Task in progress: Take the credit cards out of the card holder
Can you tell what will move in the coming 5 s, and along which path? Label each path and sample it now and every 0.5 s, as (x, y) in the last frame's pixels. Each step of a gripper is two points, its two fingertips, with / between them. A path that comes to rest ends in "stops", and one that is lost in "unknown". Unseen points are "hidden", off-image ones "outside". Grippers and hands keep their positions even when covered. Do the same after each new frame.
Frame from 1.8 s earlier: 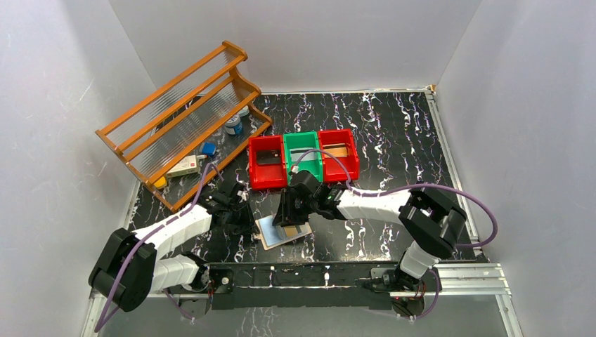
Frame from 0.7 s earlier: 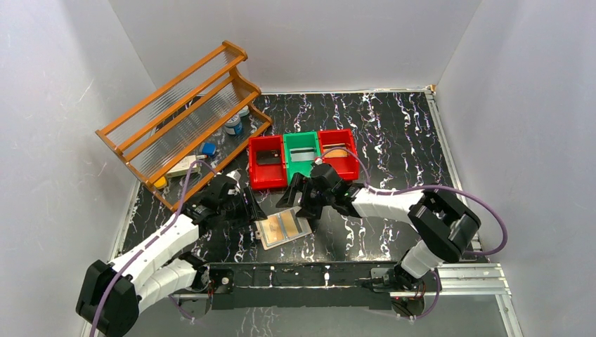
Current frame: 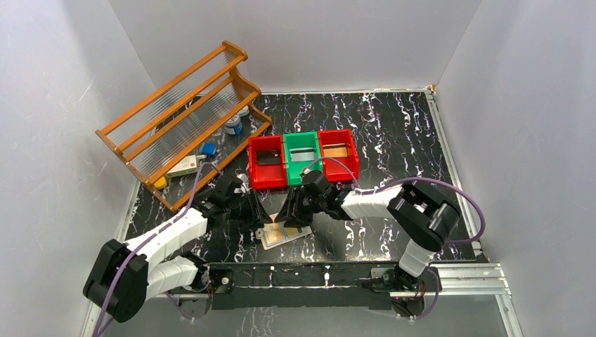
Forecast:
robot's right gripper: (275, 220)/(284, 224) (276, 224)/(282, 226) (280, 224)/(281, 225) (281, 224)/(281, 224) (283, 224)/(283, 224) (283, 224)/(283, 225) (284, 225)/(285, 226) (282, 224)/(284, 225) (282, 225)/(282, 225) (284, 226)/(284, 226) (287, 228)/(287, 228)

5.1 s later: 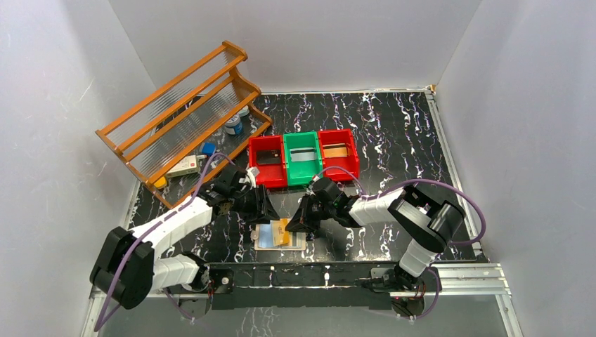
gold credit card: (286, 232) (285, 232) (284, 232) (283, 231) (282, 230) (282, 229) (282, 225) (288, 216) (310, 196) (332, 174) (338, 161)
robot's left gripper: (270, 221)/(278, 218) (270, 235)/(275, 233) (271, 236)/(274, 234) (270, 235)/(273, 234) (270, 234)/(273, 233) (270, 235)/(273, 233) (267, 233)/(271, 232) (270, 226)/(280, 221) (270, 228)/(281, 224) (263, 224)/(274, 222) (242, 199)/(265, 199)
robot's right gripper: (286, 228)/(287, 228) (284, 227)/(286, 228) (281, 228)/(283, 230) (280, 231)/(280, 231) (278, 230)/(278, 230) (278, 228)/(278, 228) (285, 219)/(285, 219) (289, 218)/(289, 218) (318, 190)/(318, 190) (336, 174)/(336, 174) (345, 164)/(345, 164)

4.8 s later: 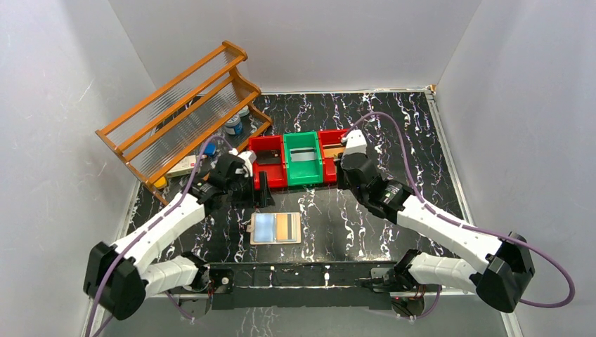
gold credit card: (339, 163) (335, 158) (332, 153) hidden (333, 153) hidden hidden hidden (335, 152) stops
robot's left gripper: (254, 205)/(274, 203) (239, 196)/(263, 198) stops
robot's right gripper: (339, 169)/(339, 169) (346, 165)/(346, 165) (345, 153)/(345, 153) (337, 151)/(337, 151) (334, 141)/(334, 141) (335, 144)/(335, 144) (337, 151)/(338, 145) (338, 151)/(341, 143) (336, 139)/(350, 128) (323, 162)/(339, 167) (288, 218)/(301, 222)

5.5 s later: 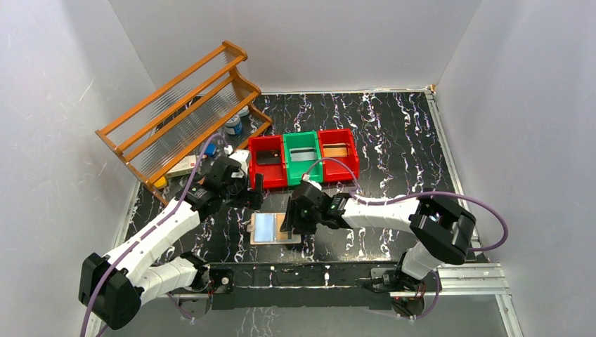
robot's left gripper: (236, 196)/(262, 200) (234, 194)/(261, 197) (248, 202)/(272, 203) (268, 228)/(283, 222) (273, 230)/(282, 224) (268, 234)/(278, 228) (271, 231)/(279, 227) stops

